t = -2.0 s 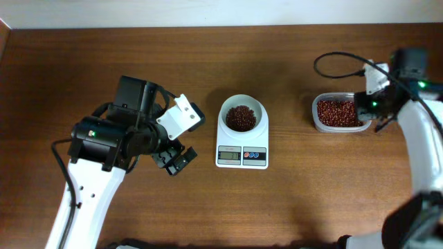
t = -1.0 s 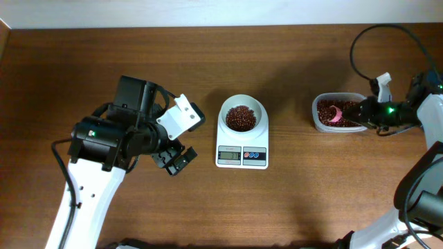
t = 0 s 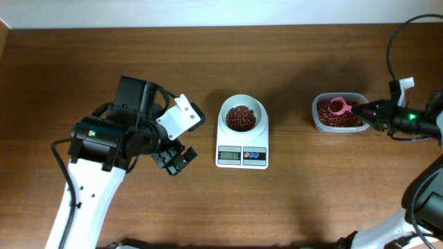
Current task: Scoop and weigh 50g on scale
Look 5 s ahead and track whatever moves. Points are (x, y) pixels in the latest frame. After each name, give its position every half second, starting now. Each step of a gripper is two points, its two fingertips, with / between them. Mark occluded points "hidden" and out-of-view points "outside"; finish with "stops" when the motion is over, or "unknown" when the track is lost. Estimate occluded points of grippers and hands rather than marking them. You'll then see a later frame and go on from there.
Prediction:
pink measuring scoop: (348, 108) (311, 101) (269, 105) (262, 104) (263, 103) (264, 101) (264, 99) (258, 101) (253, 103) stops
robot's right gripper: (352, 109)/(353, 109) (318, 101)/(318, 102) (275, 104)/(275, 104) (269, 103)/(269, 103) (269, 102)/(269, 102) (270, 102)/(270, 102) (263, 101)/(263, 101) (254, 105)/(254, 105) (253, 104)/(253, 104) (250, 107)/(250, 107) (251, 108)/(251, 108)

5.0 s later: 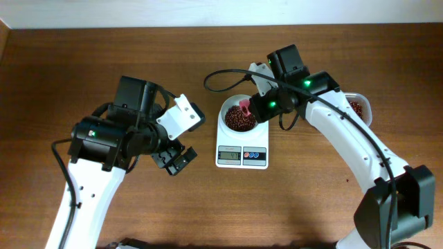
pink measuring scoop: (253, 107) (253, 106) (254, 102) (256, 105) (299, 107) (342, 109) (326, 107) (307, 102) (289, 98) (274, 96) (265, 95)
robot's right gripper: (251, 108)/(251, 108) (251, 108)/(251, 108) (255, 104)/(256, 104) (250, 109)/(250, 108) (338, 76)/(338, 76) (337, 109)/(338, 109) (339, 114)/(339, 114) (350, 102)/(350, 102) (268, 95)/(268, 95) (262, 97)/(263, 97) (264, 96)/(264, 96)

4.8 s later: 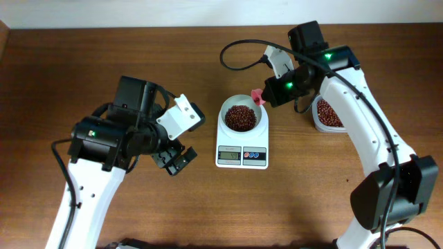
pink measuring scoop: (265, 95) (265, 95) (264, 94) (263, 94) (268, 94) (309, 94) (347, 100) hidden hidden (389, 143) (334, 168)
robot's right gripper: (264, 96)/(264, 96) (264, 96)/(264, 96) (262, 95)/(262, 95) (262, 95)/(262, 95) (262, 95)/(263, 95) (307, 93)/(307, 93) (355, 98)/(356, 98) (354, 100)/(354, 100) outside (380, 157)/(380, 158) (327, 166)/(327, 166)

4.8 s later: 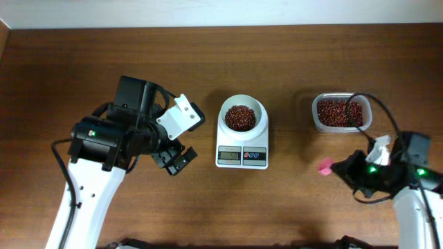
robot's right gripper: (333, 167)/(333, 168) (331, 156)/(331, 156) (331, 161)/(334, 164) (318, 163)/(336, 187) (324, 156)/(343, 174) (319, 164)/(345, 175) (325, 175)/(357, 178) (319, 160)/(349, 159) (314, 159)/(344, 157) (326, 153)/(360, 155) (326, 151)/(366, 148)

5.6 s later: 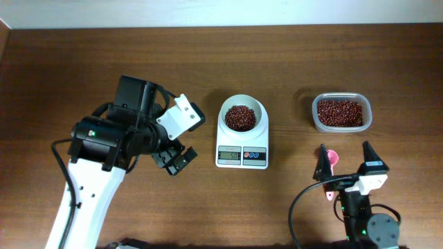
robot's left gripper: (172, 125)/(196, 156) (172, 125)/(196, 156) (172, 125)/(196, 156) (172, 125)/(195, 156) (170, 138)/(192, 169) (139, 181)/(173, 208) (112, 223)/outside outside outside (114, 168)/(159, 182) (134, 145)/(172, 156)
robot's right gripper: (322, 145)/(362, 142) (329, 145)/(367, 147) (329, 149)/(366, 150) stops

